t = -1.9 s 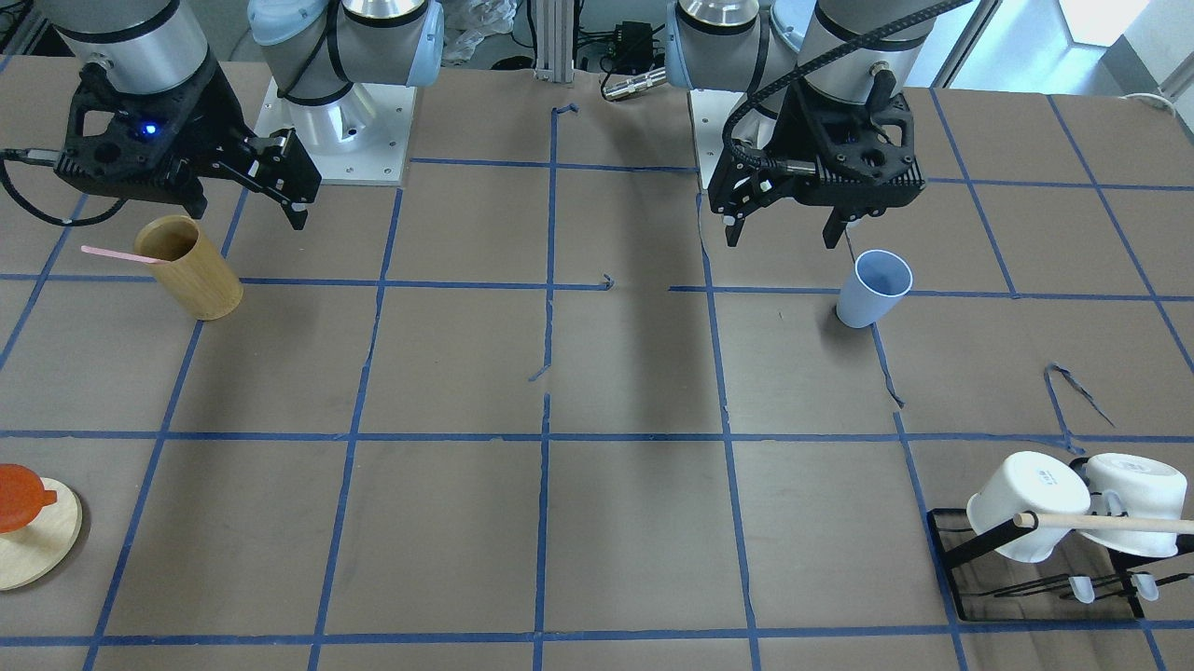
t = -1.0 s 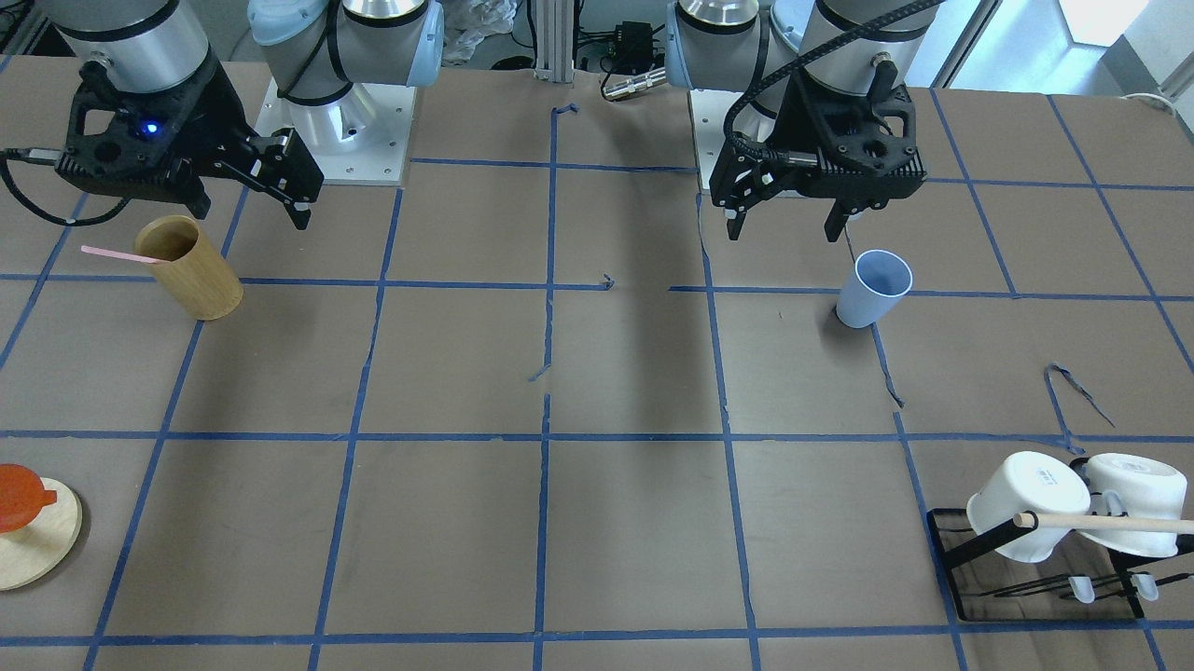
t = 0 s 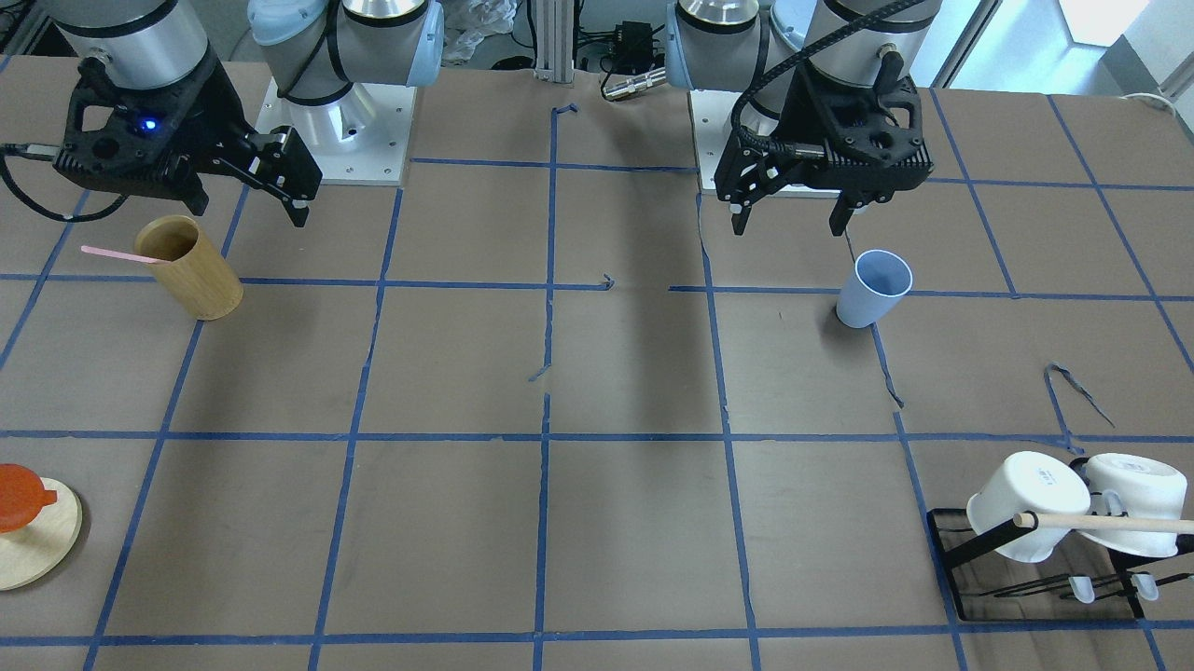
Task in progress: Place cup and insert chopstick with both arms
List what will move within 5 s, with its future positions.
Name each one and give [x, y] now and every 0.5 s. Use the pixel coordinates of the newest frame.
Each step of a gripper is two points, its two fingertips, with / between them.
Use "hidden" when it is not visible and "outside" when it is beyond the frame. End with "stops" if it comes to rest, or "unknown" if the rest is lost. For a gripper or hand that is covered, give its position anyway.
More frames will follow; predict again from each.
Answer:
light blue cup: [871, 289] [871, 289] [871, 289] [871, 289] [871, 289] [871, 289] [871, 289] [871, 289] [872, 290] [873, 292] [830, 309]
robot's left gripper: [829, 231]/[740, 231] [829, 230]/[741, 230] [828, 230]/[740, 230] [831, 234]/[744, 234] [838, 236]/[752, 235] [875, 247]/[796, 241] [895, 283]/[827, 281] [889, 276]/[824, 277] [875, 271]/[818, 274] [854, 278]/[837, 278] [857, 286]/[854, 287]
robot's right gripper: [301, 220]/[209, 209] [301, 220]/[209, 210] [291, 228]/[200, 215] [223, 254]/[133, 230] [188, 254]/[100, 231] [146, 250]/[69, 226] [122, 238]/[44, 215] [123, 243]/[45, 219] [149, 255]/[77, 233] [134, 270]/[98, 258] [116, 269]/[89, 261]

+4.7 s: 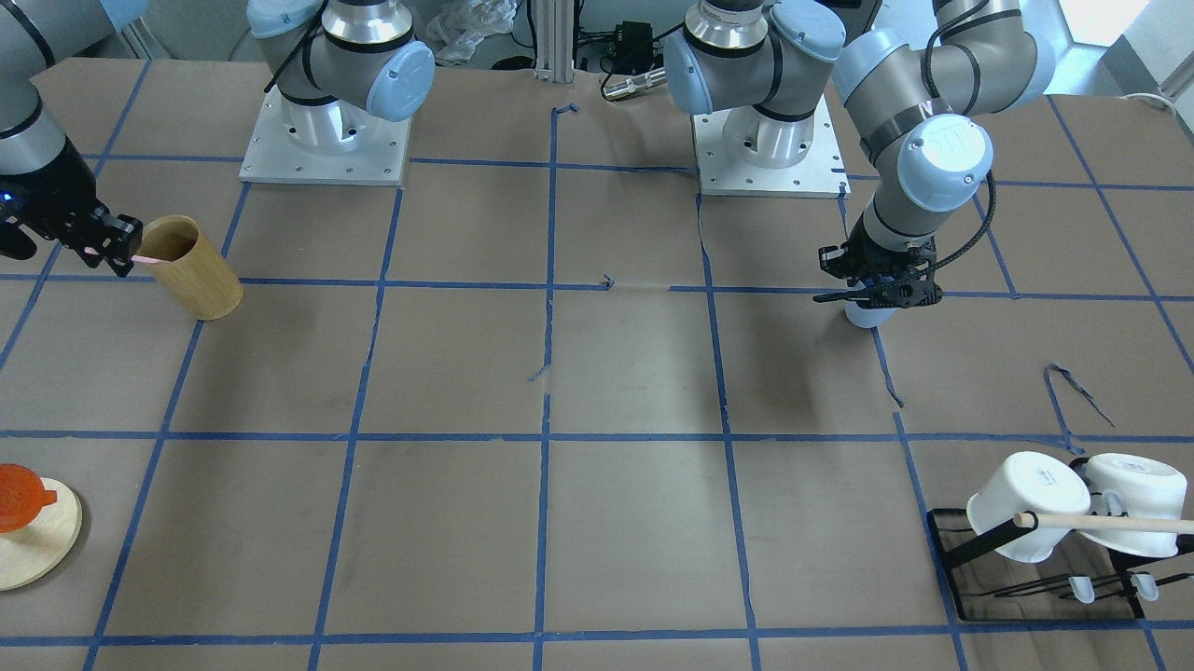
light blue cup: [873, 293] [804, 320] [735, 347] [658, 383] [600, 413] [579, 420] [558, 428] [545, 432] stops
pink chopstick: [138, 257] [138, 257] [138, 257] [137, 257] [127, 255] [103, 251] [80, 247] [101, 264] [194, 317] [295, 329] [396, 341]
robot's left gripper: [853, 280]/[850, 280] [841, 295]/[837, 295] [741, 329]/[737, 330] [638, 374]/[635, 376] [557, 410]/[554, 412] [531, 418]/[528, 420] [540, 412]/[516, 427] [585, 402]/[515, 430] [694, 347]/[608, 349] [816, 246]/[727, 240] [845, 230]/[757, 229]
robot's right gripper: [128, 271]/[97, 261] [115, 268]/[91, 261] [120, 266]/[96, 259] [107, 264]/[94, 261] [84, 256]/[76, 254] [18, 201]/[10, 198] outside outside [126, 289]/[115, 288] [295, 279]/[284, 279] [415, 297]/[403, 297]

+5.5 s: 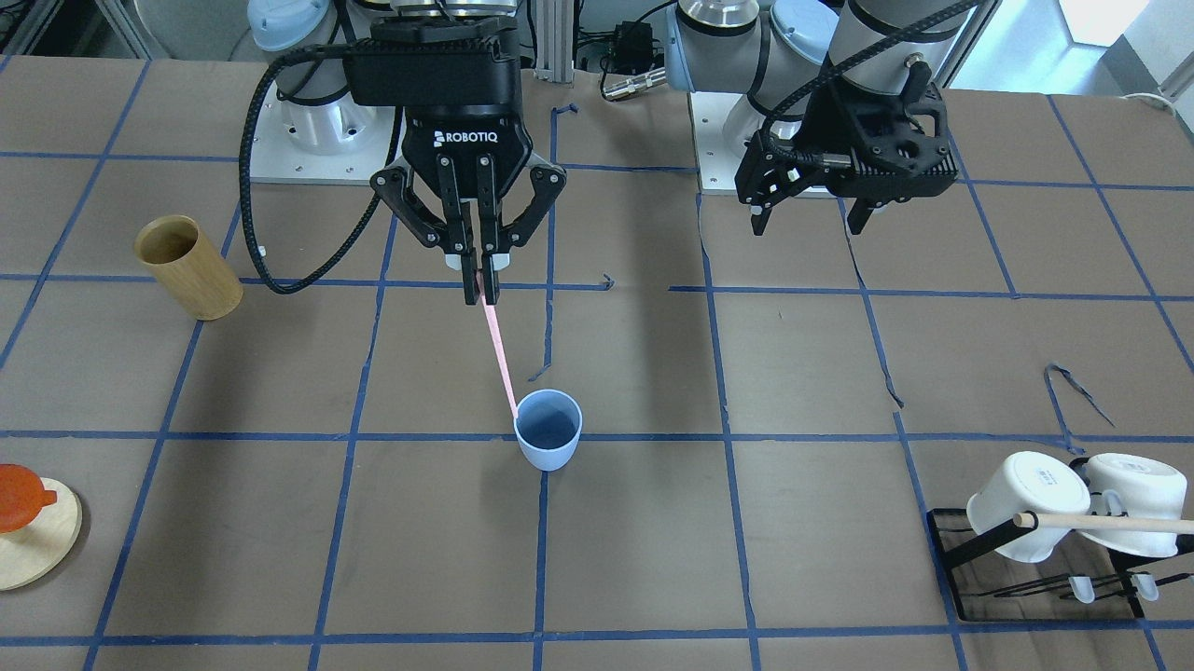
pink chopstick: [500, 354] [510, 345] [519, 340] [523, 344] [530, 359] [529, 383] [514, 393] [514, 403] stops
robot's right gripper: [488, 302]/[477, 302] [513, 289]/[502, 289] [514, 284]/[503, 284] [519, 289]/[508, 289] [524, 288]/[513, 288] [545, 284]/[491, 283] [576, 271]/[462, 273] [516, 283]/[398, 278] [366, 308]/[257, 297] [270, 260]/[166, 248] [307, 228]/[210, 220]

